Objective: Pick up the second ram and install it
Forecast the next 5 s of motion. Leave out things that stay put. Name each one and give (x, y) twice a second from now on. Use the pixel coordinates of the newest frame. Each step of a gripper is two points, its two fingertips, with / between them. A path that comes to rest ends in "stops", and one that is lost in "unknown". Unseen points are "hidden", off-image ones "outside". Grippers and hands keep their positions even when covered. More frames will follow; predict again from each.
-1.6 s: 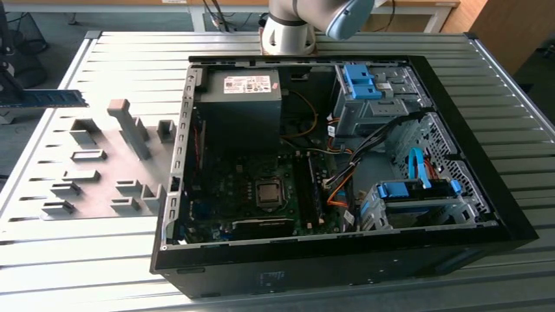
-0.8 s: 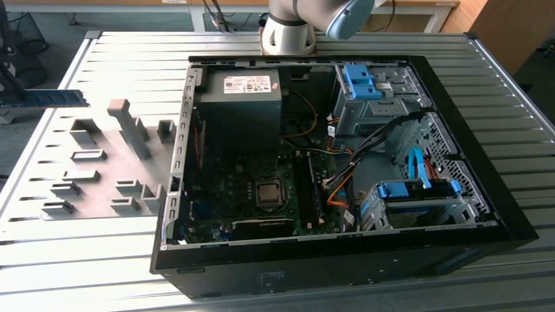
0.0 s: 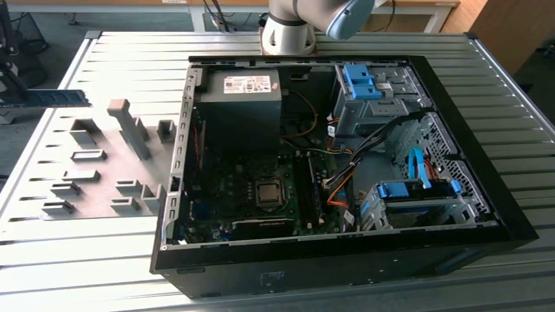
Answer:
blue RAM stick: (27, 99) (30, 99) (32, 99) (40, 99) (48, 98) (55, 98) (59, 98) (62, 97) (66, 97) (69, 97) (71, 97)
gripper: (24, 100)/(23, 103) (26, 100)/(24, 103) (30, 100)/(29, 103) (37, 100)/(36, 103) (46, 100)/(45, 102) (55, 100)/(54, 102) (61, 100)/(60, 102) (64, 100)/(63, 102) (65, 100)/(64, 102) stops

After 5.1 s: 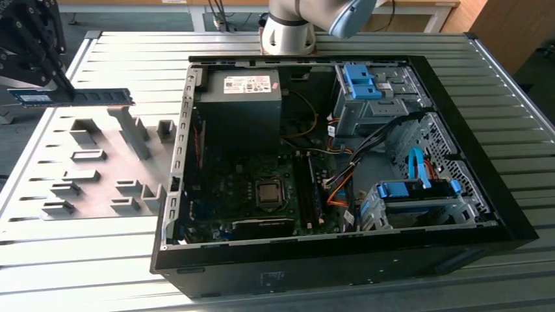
blue RAM stick: (72, 97) (76, 97) (80, 97) (86, 97) (91, 97) (97, 96) (102, 96) (110, 96) (118, 96) (125, 96) (133, 95)
gripper: (70, 100)/(68, 102) (73, 100)/(72, 102) (77, 100)/(76, 102) (82, 100)/(81, 102) (88, 100)/(87, 102) (92, 100)/(91, 102) (99, 100)/(99, 102) (107, 100)/(106, 102) (114, 99)/(113, 102) (120, 99)/(120, 101) (129, 99)/(128, 101)

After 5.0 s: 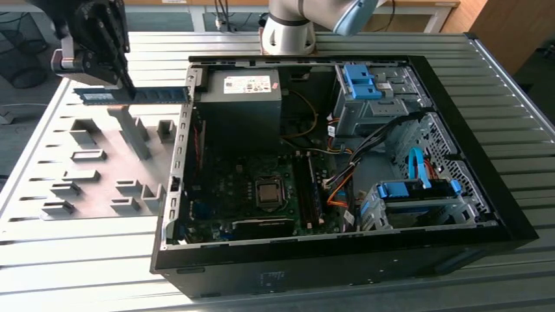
blue RAM stick: (133, 95) (149, 95) (166, 94) (185, 94) (201, 94) (219, 93) (236, 93) (252, 92) (268, 92) (284, 92) (298, 92)
gripper: (129, 99)/(128, 101) (144, 99)/(143, 101) (163, 99)/(162, 101) (179, 99)/(179, 101) (195, 98)/(195, 101) (213, 98)/(213, 100) (231, 98)/(231, 100) (249, 98)/(248, 100) (266, 97)/(266, 100) (283, 97)/(283, 100) (288, 97)/(289, 100)

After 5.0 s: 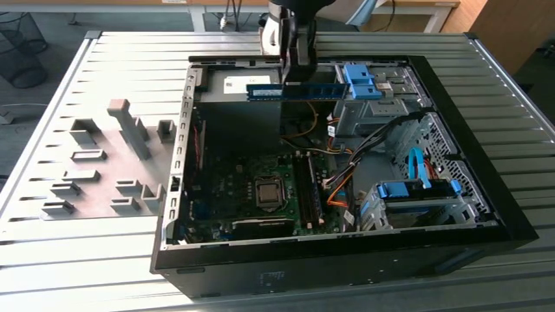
blue RAM stick: (298, 92) (300, 92) (300, 92) (301, 92) (300, 93) (300, 95) (299, 97) (299, 98) (299, 100) stops

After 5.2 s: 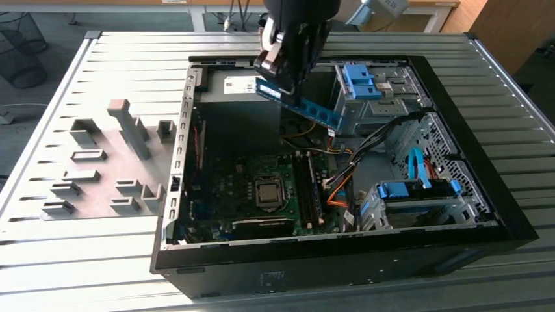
blue RAM stick: (298, 104) (298, 106) (298, 111) (298, 115) (298, 118) (298, 119) (300, 120) (305, 120) (308, 122) (309, 124) (309, 126)
gripper: (290, 106)/(288, 107) (290, 107)/(288, 109) (289, 109)/(288, 110) (289, 111)/(287, 112) (289, 112)/(287, 113) (290, 112)/(287, 113) (290, 113)/(287, 114) (295, 114)/(293, 115) (308, 115)/(305, 116) stops

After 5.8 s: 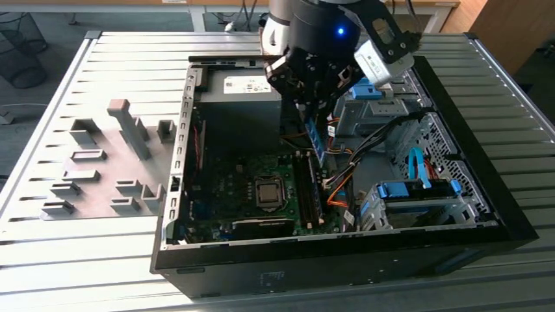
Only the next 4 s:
blue RAM stick: (310, 130) (318, 133) (318, 134) (319, 138) (321, 142) (320, 146) (320, 150) (320, 154) (320, 158)
gripper: (307, 123)/(304, 123) (313, 124)/(311, 125) (314, 126)/(311, 126) (315, 129)/(313, 129) (317, 133)/(314, 133) (316, 137)/(314, 138) (316, 141)/(313, 141) (316, 146)/(314, 146) (316, 149)/(314, 150)

